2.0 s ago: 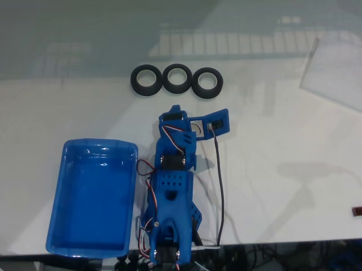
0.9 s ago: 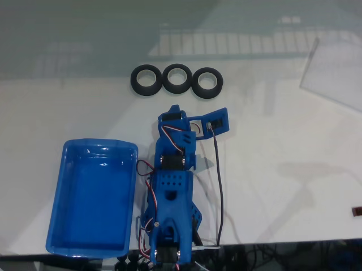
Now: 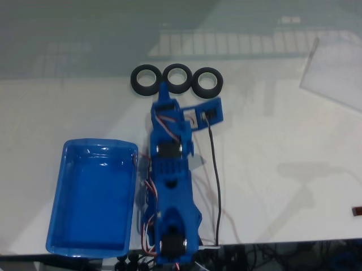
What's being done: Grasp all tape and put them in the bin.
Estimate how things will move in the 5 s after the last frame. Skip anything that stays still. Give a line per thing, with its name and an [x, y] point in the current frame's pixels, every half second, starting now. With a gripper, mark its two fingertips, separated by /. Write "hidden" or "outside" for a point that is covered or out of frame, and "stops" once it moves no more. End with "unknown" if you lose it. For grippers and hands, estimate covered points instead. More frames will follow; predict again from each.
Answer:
black tape roll: [147, 80] [147, 80] [147, 80] [147, 80] [146, 83] [127, 56] [93, 91] [74, 149] [83, 169] [99, 186] [101, 185]
gripper: [172, 100]/[153, 102] [157, 79]/[136, 82] [157, 90]/[137, 94] [156, 95]/[139, 99] [154, 91]/[151, 92] [140, 64]/[137, 65] [102, 89]/[99, 92] [85, 146]/[84, 150] [91, 159]/[90, 163] [88, 151]/[80, 170] [137, 83]/[116, 85]

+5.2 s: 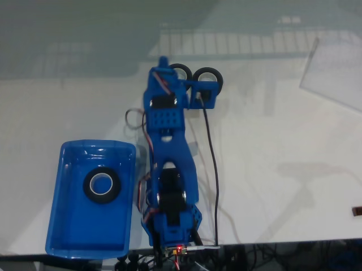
black tape roll: [177, 78] hidden hidden hidden hidden hidden [110, 67] [71, 145] [77, 174] [75, 183] [75, 183]
gripper: [165, 80]/[144, 74] [180, 85]/[162, 79] [176, 90]/[160, 86] [175, 96]/[161, 92] [181, 95]/[178, 94] [170, 60]/[167, 59] [115, 71]/[111, 72] [81, 149]/[79, 153] [91, 167]/[90, 171] [87, 157]/[74, 184] [120, 90]/[92, 92]

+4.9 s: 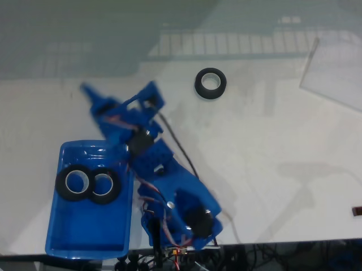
black tape roll: [210, 84] [210, 84] [210, 84] [210, 84] [207, 85] [198, 80] [155, 51] [80, 121] [80, 160] [85, 168] [88, 171]
gripper: [102, 106]/[74, 118] [187, 79]/[167, 67] [202, 91]/[186, 78] [203, 96]/[189, 85] [203, 98]/[201, 96] [205, 90]/[202, 88] [159, 65]/[155, 64] [93, 122]/[90, 125] [95, 158]/[94, 162] [94, 160]/[88, 180] [108, 106]/[84, 120]

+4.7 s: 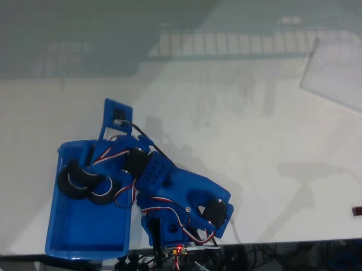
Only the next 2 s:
gripper: [90, 153]/[78, 178] [146, 90]/[124, 94] [174, 107]/[172, 107] [174, 115]/[174, 115] [174, 116]/[174, 116]

